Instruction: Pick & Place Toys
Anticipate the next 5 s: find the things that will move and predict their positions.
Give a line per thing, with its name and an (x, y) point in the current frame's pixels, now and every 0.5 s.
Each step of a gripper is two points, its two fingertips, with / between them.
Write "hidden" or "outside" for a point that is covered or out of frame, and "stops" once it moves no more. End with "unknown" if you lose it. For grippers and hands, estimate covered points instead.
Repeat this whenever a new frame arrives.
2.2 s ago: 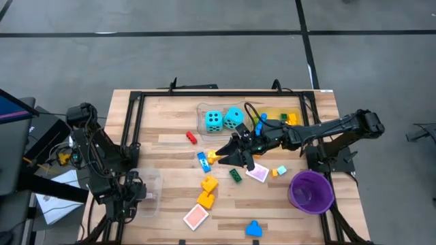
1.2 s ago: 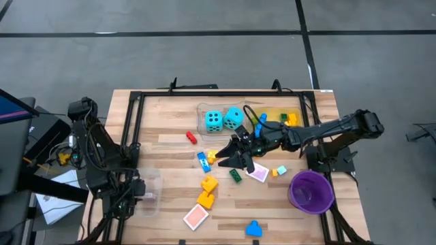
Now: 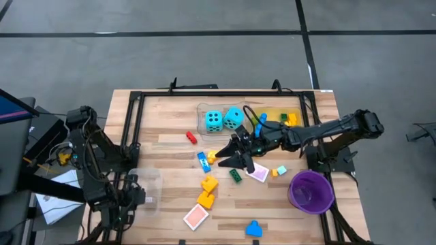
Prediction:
robot's left gripper: (142, 199)/(141, 202) (143, 199)/(143, 202) (144, 202)/(143, 205) (143, 201)/(142, 208) (143, 197)/(142, 209) (147, 190)/(145, 201) (156, 164)/(157, 174) (165, 147)/(168, 155) (167, 116)/(172, 123) (171, 112)/(176, 119) (172, 113)/(177, 120)
robot's right gripper: (218, 164)/(215, 156) (218, 163)/(215, 156) (217, 161)/(215, 154) (217, 159)/(214, 152) (217, 159)/(214, 152) (217, 159)/(214, 151) (222, 170)/(222, 162) (227, 183)/(230, 176) (239, 189)/(246, 182) (235, 177)/(244, 172) (233, 179)/(241, 174)

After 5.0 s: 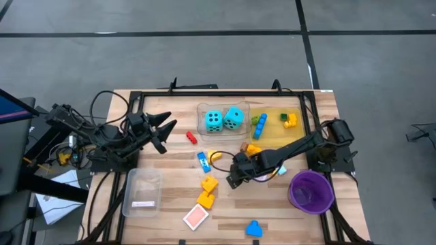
dark green toy brick: hidden hidden hidden hidden (237, 140) (262, 120) hidden (254, 129) hidden hidden hidden
robot's right gripper: (233, 179)/(241, 174) (234, 182)/(243, 176) (235, 180)/(239, 176) (227, 171)/(231, 167) (235, 145)/(240, 141) (270, 125)/(276, 122) (272, 127)/(278, 125) (257, 128)/(263, 128) (259, 121)/(264, 122) stops

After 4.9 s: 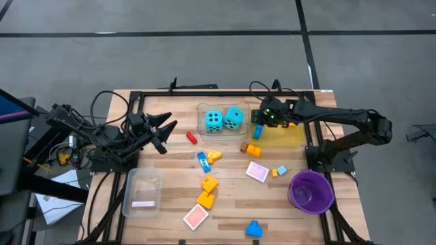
robot's right gripper: (256, 121)/(262, 122) (254, 120)/(260, 121) (254, 120)/(260, 121) (254, 119)/(261, 120) (251, 116)/(259, 117) (271, 125)/(274, 125) (273, 123)/(273, 123) (267, 122)/(267, 122) (267, 116)/(267, 116) (269, 114)/(269, 114) (267, 122)/(267, 122)

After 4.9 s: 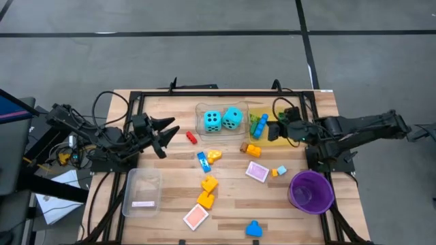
red toy brick: (191, 137) (191, 137) (191, 137) (191, 137) (191, 137) (191, 137) (191, 137) (193, 147) stops
robot's left gripper: (175, 118)/(180, 126) (176, 119)/(180, 126) (176, 120)/(180, 127) (168, 135)/(174, 144) (178, 130)/(180, 145) (189, 127)/(188, 139) (190, 132)/(188, 143) (192, 146)/(189, 156) (191, 146)/(192, 154) (191, 147)/(194, 155) (188, 148)/(190, 152)
robot's right gripper: (266, 122)/(267, 122) (266, 121)/(267, 121) (262, 121)/(269, 119) (259, 125)/(268, 122) (258, 128)/(267, 125) (258, 128)/(267, 125) (258, 128)/(267, 125) (258, 129)/(267, 126) (258, 134)/(266, 130) stops

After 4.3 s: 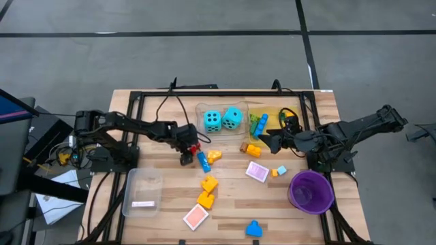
red toy brick: (195, 148) (195, 147) (196, 147) (196, 146) (196, 147) (197, 147) (197, 147) (199, 149) (208, 148) (209, 146) (209, 144)
robot's left gripper: (191, 148)/(193, 156) (189, 145)/(193, 151) (189, 154)/(189, 154) (192, 145)/(193, 154) (195, 139)/(197, 150) (195, 142)/(196, 151) (195, 148)/(196, 151) (197, 149)/(198, 153) (205, 151)/(205, 154) (208, 147)/(207, 150) (208, 144)/(207, 148)
robot's right gripper: (258, 136)/(266, 131) (258, 136)/(266, 132) (258, 136)/(266, 132) (258, 140)/(265, 135) (257, 140)/(265, 135) (257, 140)/(265, 135) (257, 140)/(265, 135) (257, 140)/(265, 135) (248, 148)/(254, 141) (230, 151)/(233, 140) (215, 148)/(216, 138)

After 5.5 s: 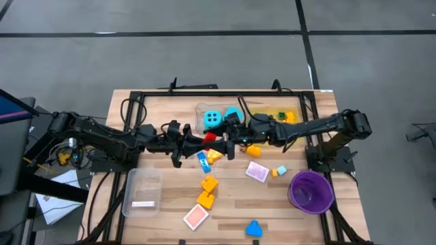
red toy brick: (209, 141) (208, 141) (208, 141) (208, 140) (208, 140) (207, 142) (207, 141) (208, 143) (209, 146) (217, 147) (237, 142)
robot's left gripper: (208, 143)/(207, 146) (208, 142)/(207, 146) (208, 142)/(207, 146) (208, 142)/(207, 145) (208, 142)/(207, 146) (209, 148)/(208, 153) (207, 163)/(206, 167) (204, 169)/(203, 170) (185, 150)/(185, 150) (181, 146)/(181, 146) (184, 149)/(184, 149)
robot's right gripper: (203, 144)/(203, 133) (203, 146)/(203, 135) (203, 146)/(203, 138) (203, 141)/(203, 137) (203, 141)/(203, 138) (204, 141)/(203, 138) (204, 141)/(203, 138) (204, 144)/(203, 141) (204, 150)/(204, 146) (208, 150)/(209, 147) (256, 136)/(259, 134)

